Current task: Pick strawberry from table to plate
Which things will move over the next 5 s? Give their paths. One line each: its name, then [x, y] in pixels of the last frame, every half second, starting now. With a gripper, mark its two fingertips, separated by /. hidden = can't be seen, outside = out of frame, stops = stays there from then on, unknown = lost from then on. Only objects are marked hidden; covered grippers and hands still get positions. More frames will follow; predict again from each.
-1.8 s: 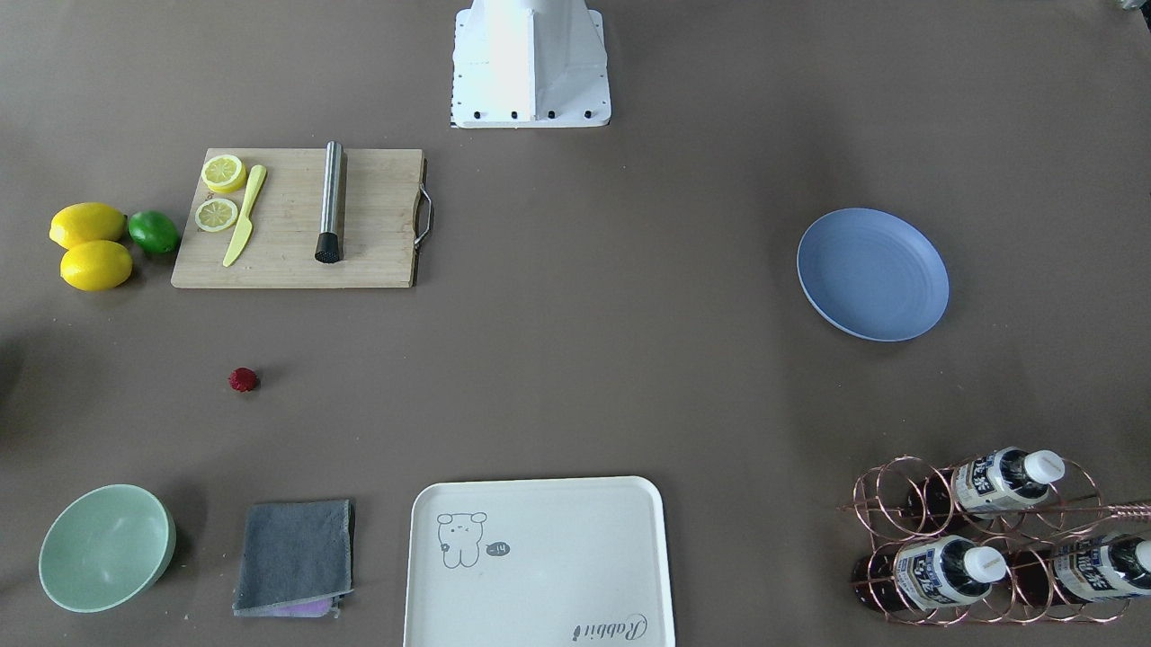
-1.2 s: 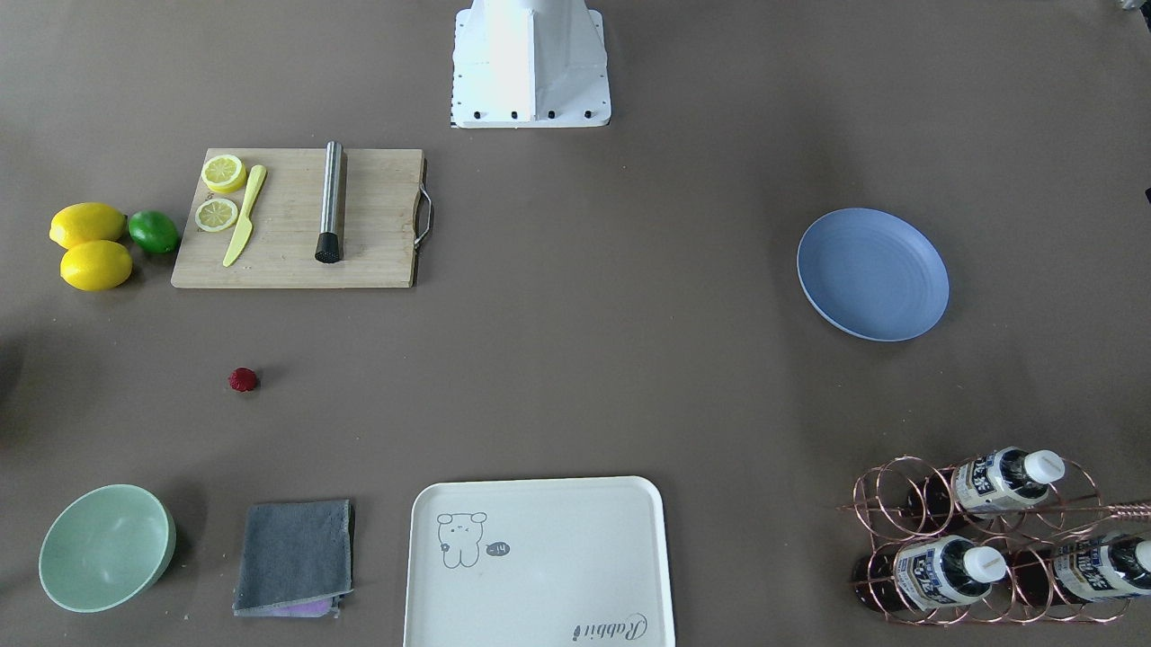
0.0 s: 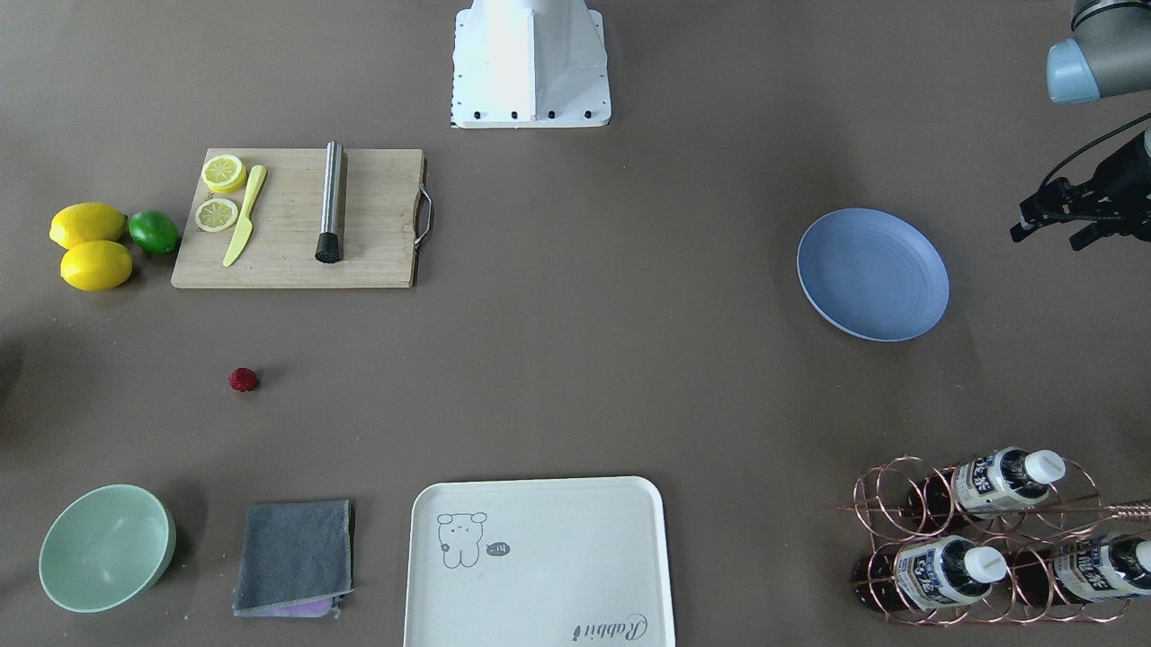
blue plate: [872, 275] [872, 275] [872, 275] [866, 274] [850, 275] [770, 289] [689, 297] [601, 280] [513, 262] [522, 262] [531, 263]
robot's left gripper: [1070, 245]/[1013, 237] [1006, 256]/[951, 249] [969, 277]/[915, 269] [957, 290]/[909, 283] [930, 291]/[914, 289] [876, 288]/[875, 287] [757, 287]/[755, 287] [630, 262]/[628, 262] [589, 246]/[587, 246] [592, 244]/[590, 244] [603, 247]/[600, 247]
robot's right gripper: outside outside outside outside outside outside [4, 301]/outside [113, 350]/[42, 367] [218, 365]/[152, 376] [261, 371]/[197, 383] [272, 374]/[214, 385]

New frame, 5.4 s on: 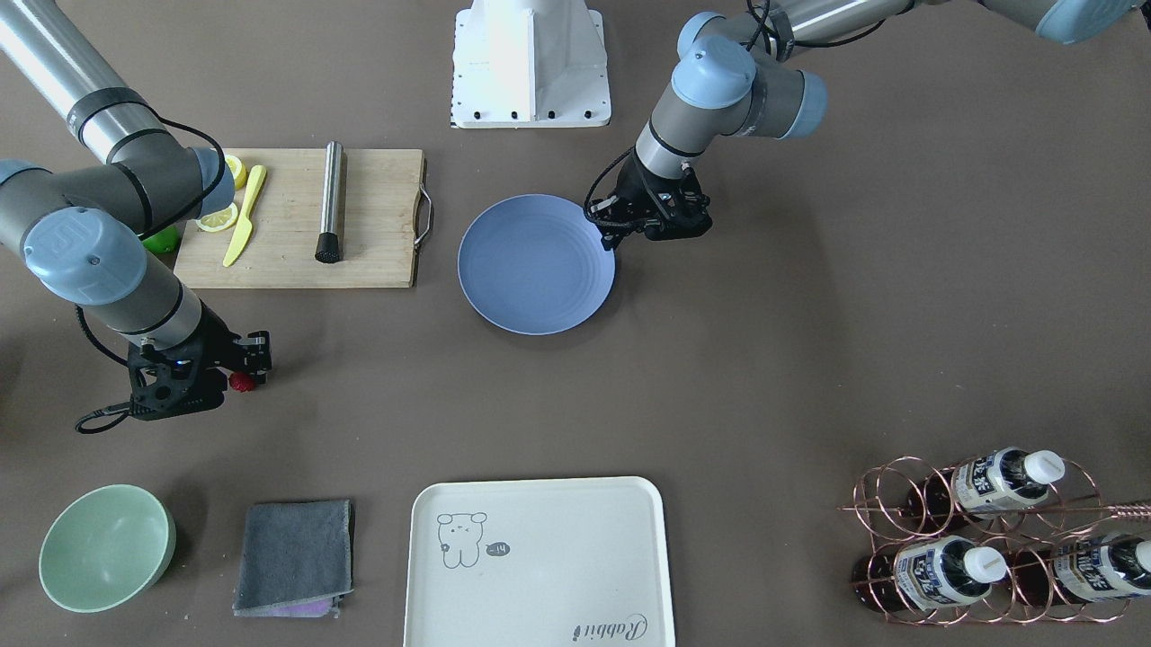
red strawberry: [243, 379] [294, 357] [346, 335] [415, 304] [524, 252] [530, 256] stops
robot's left gripper: [608, 247]/[606, 247] [621, 242]/[594, 245] [651, 246]/[613, 249] [739, 264]/[699, 263] [810, 276]/[769, 273] [818, 275]/[777, 273] [833, 276]/[792, 273] [937, 280]/[894, 274] [1084, 261]/[1039, 252] outside/[1128, 222] outside
robot's right gripper: [265, 377]/[227, 384] [267, 376]/[244, 381] [349, 343]/[327, 347] [469, 287]/[447, 289] [538, 252]/[517, 254] [545, 259]/[521, 260] [536, 264]/[476, 268] [357, 312]/[286, 325] [76, 328]/outside outside outside

